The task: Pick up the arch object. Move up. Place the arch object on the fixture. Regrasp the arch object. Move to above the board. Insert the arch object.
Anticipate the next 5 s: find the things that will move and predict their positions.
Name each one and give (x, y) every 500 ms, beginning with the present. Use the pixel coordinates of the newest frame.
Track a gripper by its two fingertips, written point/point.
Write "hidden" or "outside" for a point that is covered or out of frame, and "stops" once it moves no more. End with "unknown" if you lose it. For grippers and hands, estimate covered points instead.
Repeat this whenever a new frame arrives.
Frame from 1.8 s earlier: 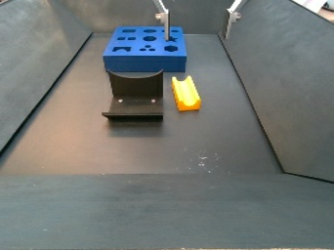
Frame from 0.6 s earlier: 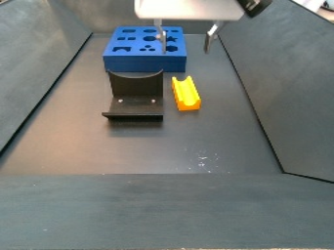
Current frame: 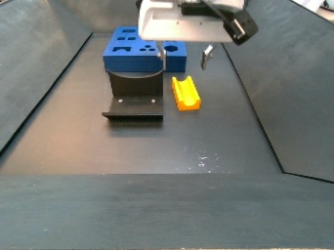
yellow arch block: (186, 93) (186, 93) (187, 94) (187, 94) (187, 95) (186, 95) (187, 85) (188, 69) (190, 49) (193, 27) (186, 10)
gripper: (166, 67)/(200, 67) (166, 81)/(198, 81) (169, 89)/(200, 89) (178, 89)/(191, 89) (178, 90)/(192, 90) (177, 90)/(191, 90) (176, 80)/(191, 80) (177, 65)/(192, 65) (177, 46)/(194, 46) (179, 24)/(197, 25) (171, 6)/(191, 7)

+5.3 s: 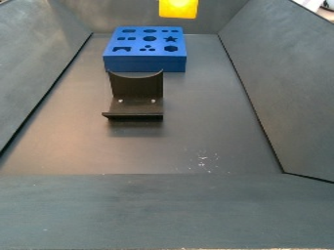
yellow arch block: (178, 3) (168, 1) (159, 4) (151, 18) (142, 33) (134, 34) (140, 61) (138, 73) (136, 84) (135, 89) (135, 89)
gripper: outside/(187, 1) outside outside/(171, 0) (140, 24)/(161, 26) (133, 22)/(153, 23) (125, 22)/(145, 23) (129, 46)/(148, 45) (129, 72)/(146, 71) (119, 77)/(150, 75) (112, 62)/(151, 60) (108, 39)/(151, 35)

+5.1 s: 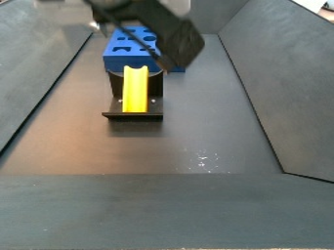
gripper: (107, 34)/(151, 31) (109, 8)/(152, 3) (110, 10)/(153, 4) (109, 12)/(153, 5) (109, 11)/(154, 6) (109, 8)/(155, 5) (108, 6)/(155, 3) (113, 29)/(158, 25) (117, 55)/(158, 51) (118, 73)/(157, 70) (119, 80)/(157, 77)

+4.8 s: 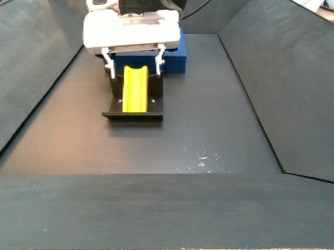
yellow arch block: (135, 89) (137, 84) (136, 66) (134, 42) (132, 19) (132, 1) hidden hidden hidden hidden hidden
gripper: (119, 80)/(157, 77) (129, 75)/(146, 74) (127, 52)/(145, 51) (124, 27)/(144, 27) outside outside outside outside outside outside outside

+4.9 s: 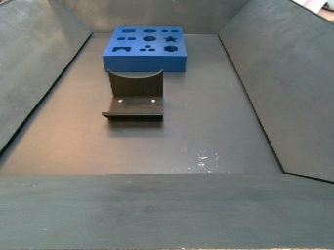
yellow arch block: hidden hidden hidden hidden hidden (140, 0) (135, 0) (129, 0) (124, 2) (120, 14) (120, 22)
gripper: outside outside outside outside outside outside outside outside outside (112, 2)/(127, 3) (107, 10)/(122, 11)

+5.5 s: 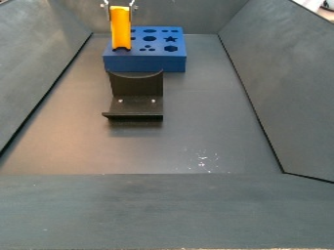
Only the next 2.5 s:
yellow arch block: (121, 28) (120, 29) (120, 30) (121, 33) (122, 37) (123, 41)
gripper: (112, 19)/(127, 20) (110, 19)/(125, 20) (111, 22)/(125, 23) (110, 23)/(124, 24) (112, 28)/(126, 28) (115, 35)/(129, 36)

